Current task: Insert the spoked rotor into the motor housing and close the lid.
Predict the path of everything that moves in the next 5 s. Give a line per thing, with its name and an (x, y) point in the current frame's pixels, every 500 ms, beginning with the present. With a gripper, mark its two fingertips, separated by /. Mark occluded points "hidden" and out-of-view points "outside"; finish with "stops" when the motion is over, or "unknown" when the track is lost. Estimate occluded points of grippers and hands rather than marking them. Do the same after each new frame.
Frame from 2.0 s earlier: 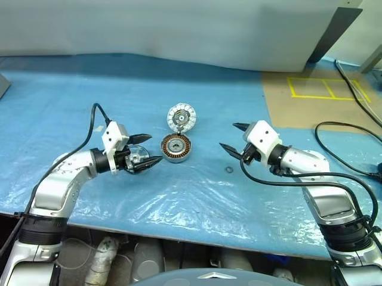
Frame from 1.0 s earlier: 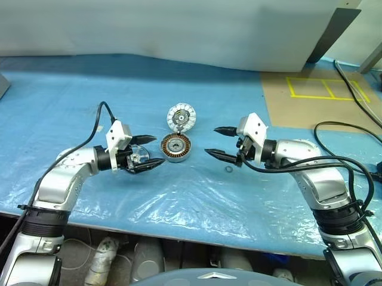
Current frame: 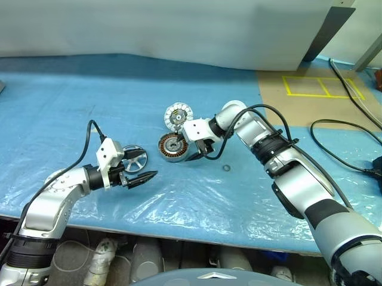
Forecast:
motor housing with copper coils: (174, 147) (174, 147) (175, 149) (189, 161) stops
round gray motor lid: (178, 117) (178, 117) (176, 118) (187, 129) stops
small dark ring washer: (226, 167) (226, 167) (226, 167) (226, 167) (226, 168) (227, 169) (227, 169) (227, 169) (217, 166) (191, 158) (189, 161)
left gripper: (146, 151)/(158, 172) (150, 151)/(162, 171) (154, 150)/(166, 171) (158, 152)/(170, 174) (161, 153)/(172, 175) (163, 154)/(173, 176) (165, 156)/(174, 179) (164, 157)/(172, 180) stops
right gripper: (177, 138)/(184, 160) (174, 143)/(181, 161) (177, 146)/(187, 162) (189, 159)/(201, 176) (195, 154)/(202, 175) (215, 150)/(211, 169) (228, 160)/(218, 173) (228, 164)/(220, 173) (215, 162)/(212, 167) (190, 154)/(188, 161) (187, 159)/(186, 164)

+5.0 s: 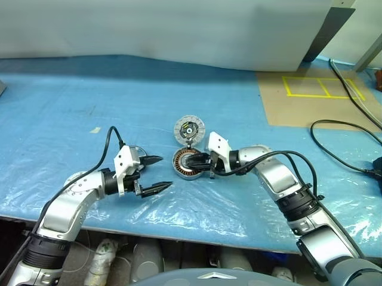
right gripper: (187, 159)/(186, 164) (187, 156)/(186, 164) (187, 155)/(186, 165) (186, 152)/(185, 160) (184, 155)/(185, 158) (185, 157)/(185, 160) (182, 154)/(182, 157) (184, 154)/(184, 157) (180, 146)/(180, 148) (178, 145)/(178, 148) (180, 154)/(181, 157)

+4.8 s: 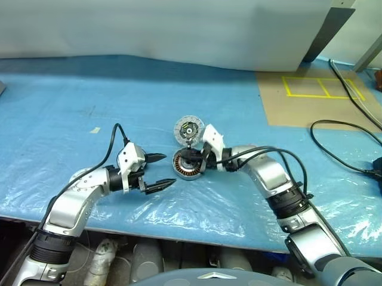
spoked metal rotor: (133, 159) (133, 159) (133, 159) (133, 159) (135, 159) (135, 159) (135, 160) (139, 161) (143, 150) (180, 151) (190, 154)
left gripper: (167, 156)/(177, 179) (156, 156)/(165, 179) (145, 156)/(154, 178) (134, 142)/(141, 166) (131, 130)/(133, 155) (137, 145)/(133, 170) (137, 151)/(135, 177) (138, 154)/(135, 176) (141, 144)/(142, 166) (177, 145)/(179, 169) (186, 147)/(188, 171)
right gripper: (180, 154)/(180, 156) (181, 155)/(182, 158) (183, 156)/(183, 159) (185, 156)/(185, 158) (187, 153)/(188, 155) (188, 152)/(189, 154) (189, 150)/(189, 152) (189, 149)/(190, 151) (191, 149)/(192, 151) (209, 138)/(210, 140) (215, 138)/(216, 140)

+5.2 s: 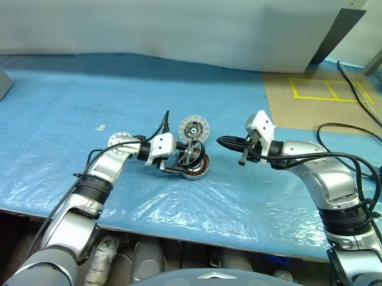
round gray motor lid: (194, 130) (194, 130) (194, 130) (195, 130) (196, 131) (198, 131) (200, 134) (205, 147) (209, 155) (209, 155) (206, 155)
spoked metal rotor: (191, 155) (192, 158) (193, 161) stops
left gripper: (187, 148)/(189, 172) (187, 145)/(185, 174) (180, 129)/(180, 157) (170, 112)/(180, 132) (170, 107)/(177, 118) (182, 115)/(180, 119) (194, 127)/(193, 130) (202, 144)/(201, 146) (209, 155)/(209, 158) (201, 136)/(200, 138) (168, 142)/(168, 145)
right gripper: (217, 139)/(217, 141) (217, 139)/(217, 142) (211, 141)/(212, 144) (191, 157)/(191, 160) (195, 157)/(195, 160) (207, 154)/(207, 156) (217, 154)/(217, 156) (230, 147)/(230, 149) (235, 143)/(235, 145) (221, 139)/(221, 141) (209, 141)/(203, 157)

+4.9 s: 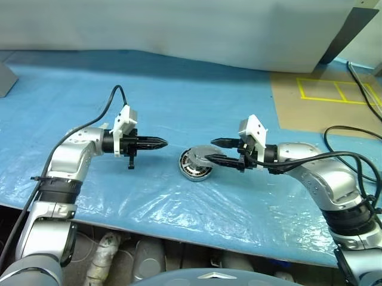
motor housing with copper coils: (196, 164) (195, 163) (194, 163) (189, 159) (185, 154) (180, 148) (176, 145) (175, 144) (179, 144) (182, 145) (183, 146)
round gray motor lid: (206, 155) (204, 155) (202, 157) (192, 154) (186, 150) (180, 145) (176, 143) (175, 141) (179, 141) (183, 142) (184, 143)
right gripper: (210, 142)/(204, 157) (207, 139)/(199, 159) (202, 144)/(196, 163) (192, 142)/(186, 159) (187, 139)/(179, 155) (181, 133)/(172, 149) (177, 132)/(169, 147) (176, 131)/(167, 145) (181, 131)/(169, 145) (185, 132)/(173, 145) (187, 129)/(174, 144)

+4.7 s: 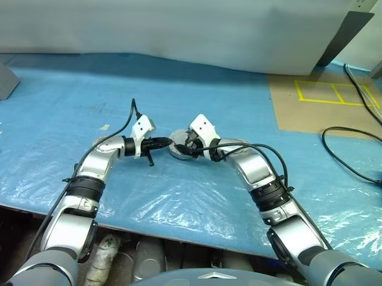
motor housing with copper coils: (183, 145) (184, 146) (184, 147) (184, 147) (184, 147) (181, 147) (179, 146) (180, 124) (180, 112) (178, 114) (178, 116)
round gray motor lid: (184, 142) (184, 143) (184, 144) (184, 144) (184, 144) (182, 144) (178, 142) (180, 120) (180, 108) (178, 111) (178, 114)
left gripper: (173, 140)/(173, 142) (173, 140)/(173, 141) (174, 139)/(174, 141) (174, 139)/(174, 141) (173, 139)/(173, 141) (171, 139)/(171, 141) (163, 125)/(163, 127) (157, 117)/(154, 121) (159, 115)/(155, 122) (172, 110)/(167, 119) (184, 107)/(179, 116)
right gripper: (186, 132)/(174, 145) (188, 128)/(174, 143) (191, 127)/(180, 142) (197, 137)/(202, 143) (188, 144)/(195, 153) (186, 147)/(192, 154) (186, 148)/(190, 154) (190, 129)/(193, 136) (191, 118)/(194, 126) (189, 120)/(193, 128) (189, 121)/(193, 130)

